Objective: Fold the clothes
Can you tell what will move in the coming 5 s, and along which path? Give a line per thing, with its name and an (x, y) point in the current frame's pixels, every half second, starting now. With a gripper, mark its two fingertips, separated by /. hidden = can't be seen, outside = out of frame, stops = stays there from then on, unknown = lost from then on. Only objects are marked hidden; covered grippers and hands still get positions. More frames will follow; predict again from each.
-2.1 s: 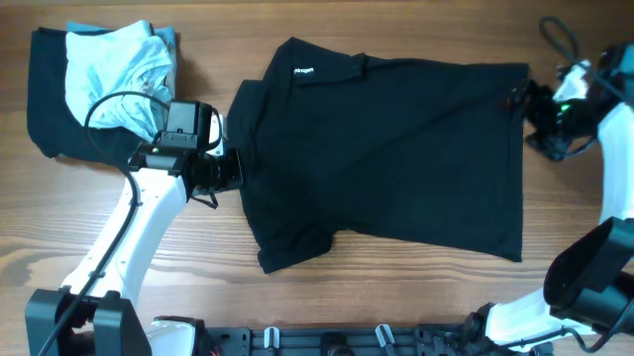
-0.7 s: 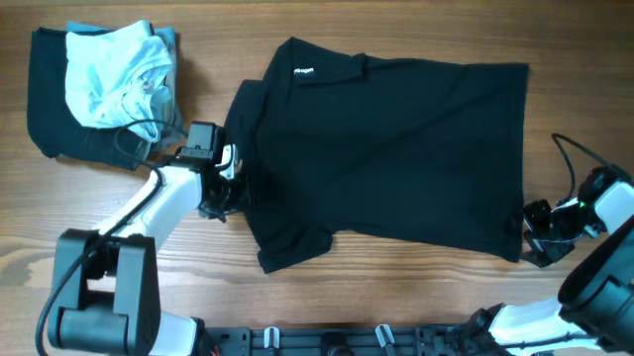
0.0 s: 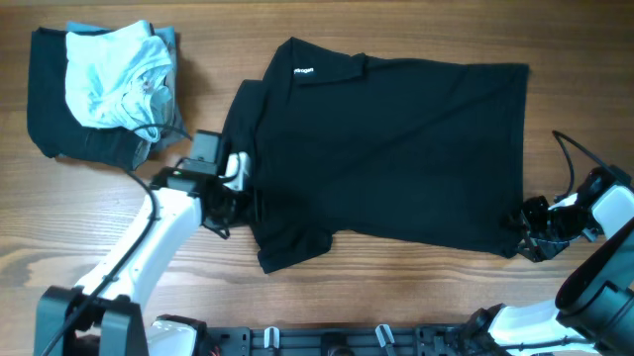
black t-shirt: (378, 154) (378, 154) (378, 154) (379, 154) (379, 154) (379, 153) (379, 153) (378, 154) (378, 153) (382, 144) (385, 134)
robot's left gripper: (245, 218)/(270, 215) (259, 241)/(268, 240) (262, 240)/(262, 240) (262, 240)/(262, 240) (260, 243)/(260, 243) (244, 219)/(266, 217) (255, 252)/(274, 249) (256, 260)/(278, 253) (261, 267)/(261, 267) (264, 205)/(265, 205) (267, 163)/(267, 163)
robot's right gripper: (499, 223)/(513, 248) (509, 211)/(527, 245) (501, 236)/(514, 261) (510, 257)/(511, 258) (513, 246)/(514, 246) (510, 241)/(510, 241) (510, 240)/(510, 241) (508, 238)/(509, 239) (507, 238)/(507, 239) (515, 223)/(515, 224) (525, 199)/(525, 199)

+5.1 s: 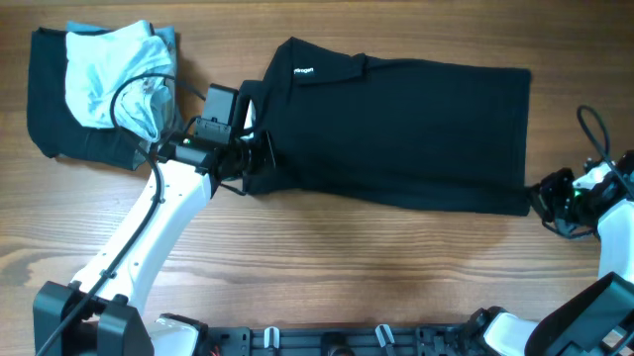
black t-shirt: (385, 132) (386, 127) (386, 126) (385, 126) (384, 126) (380, 127) (375, 129) (370, 131) stops
robot's left gripper: (268, 154)/(268, 154) (264, 133)/(264, 133) (254, 128)/(277, 126) (231, 163)/(266, 162) (258, 180)/(259, 180) (227, 183)/(227, 183) (224, 185)/(226, 185) (223, 176)/(235, 175) (238, 173)/(251, 171) stops
robot's right gripper: (528, 192)/(528, 192) (528, 170)/(529, 170) (518, 146)/(532, 172) (505, 163)/(522, 195) (499, 175)/(517, 207) (494, 194)/(514, 226) (488, 191)/(506, 216) (500, 179)/(515, 198) (471, 176)/(486, 192) (477, 171)/(477, 171) (464, 179)/(470, 185)

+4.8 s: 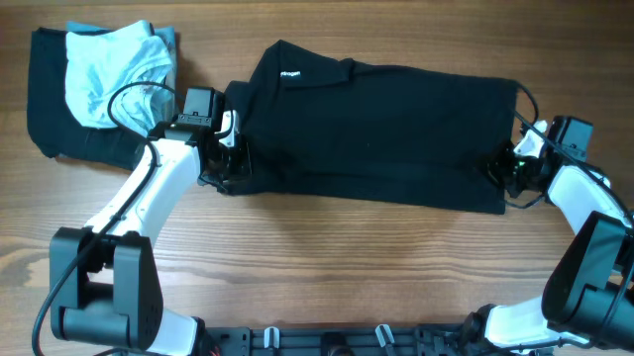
robot's left gripper: (238, 173)/(252, 170) (237, 174)/(252, 171) (237, 174)/(253, 171) (237, 175)/(253, 172) (236, 177)/(253, 174) (236, 177)/(253, 174) (236, 177)/(253, 174) (235, 177)/(253, 174) (246, 177)/(266, 175) (283, 179)/(298, 184) (288, 173)/(293, 174)
robot's right gripper: (471, 161)/(474, 165) (470, 185)/(476, 192) (474, 185)/(474, 185) (475, 165)/(476, 165) (459, 181)/(473, 196) (478, 179)/(481, 182) (476, 166)/(476, 167) (479, 148)/(479, 149) (478, 157)/(491, 177) (483, 146)/(497, 167) (482, 149)/(495, 170)

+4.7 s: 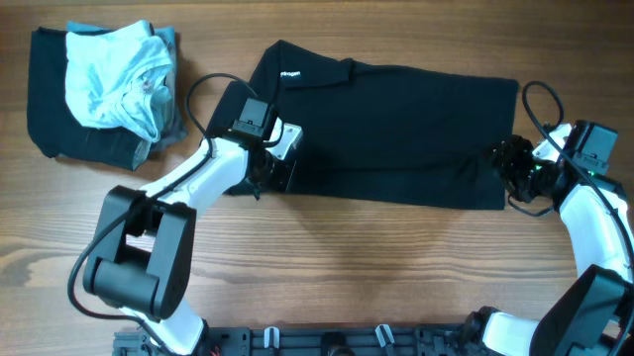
robot's left gripper: (282, 178)/(296, 183) (291, 173)/(291, 173) (296, 152)/(296, 152) (296, 140)/(300, 141) (285, 158)/(300, 163) (294, 163)/(294, 163) (302, 133)/(303, 133) (285, 153)/(300, 158) (279, 169)/(279, 169) (251, 167)/(267, 168) (288, 167)/(288, 167)

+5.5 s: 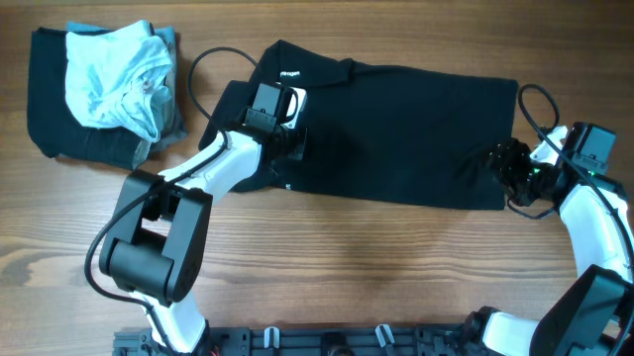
black t-shirt: (367, 132) (367, 132) (367, 131) (367, 131) (366, 131) (364, 131) (359, 133) (350, 136) (353, 141) (365, 151) (369, 155)
robot's left gripper: (297, 137)/(297, 137) (290, 125)/(299, 127) (294, 136)/(294, 136) (285, 143)/(301, 147) (231, 164)/(248, 164) (224, 183)/(238, 181) (213, 188)/(213, 187) (209, 188)/(209, 188) (207, 197)/(208, 196) (225, 218)/(233, 215) (224, 183)/(241, 178)
robot's right gripper: (478, 153)/(495, 175) (478, 153)/(495, 175) (478, 153)/(495, 176) (477, 155)/(494, 178) (476, 156)/(495, 181) (482, 167)/(508, 198) (481, 195)/(499, 215) (466, 195)/(479, 208) (494, 215)/(494, 215) (514, 215)/(529, 240) (541, 168)/(558, 196)

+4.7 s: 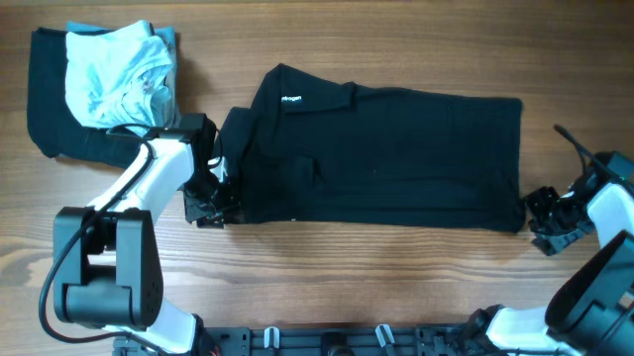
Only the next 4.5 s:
robot's left gripper: (224, 226)/(243, 220) (238, 118)/(253, 116) (277, 104)/(299, 104) (282, 109)/(298, 109) (293, 106)/(293, 106) (291, 73)/(292, 73) (287, 92)/(287, 92) (285, 91)/(285, 91) (285, 91)/(285, 91) (281, 84)/(281, 84)
robot's right gripper: (517, 212)/(535, 240) (539, 149)/(555, 178) (531, 149)/(548, 176) (532, 149)/(549, 176) (540, 139)/(558, 167) (538, 96)/(559, 116) (519, 102)/(542, 122) (515, 100)/(537, 118) (503, 103)/(515, 111) (523, 100)/(524, 100)

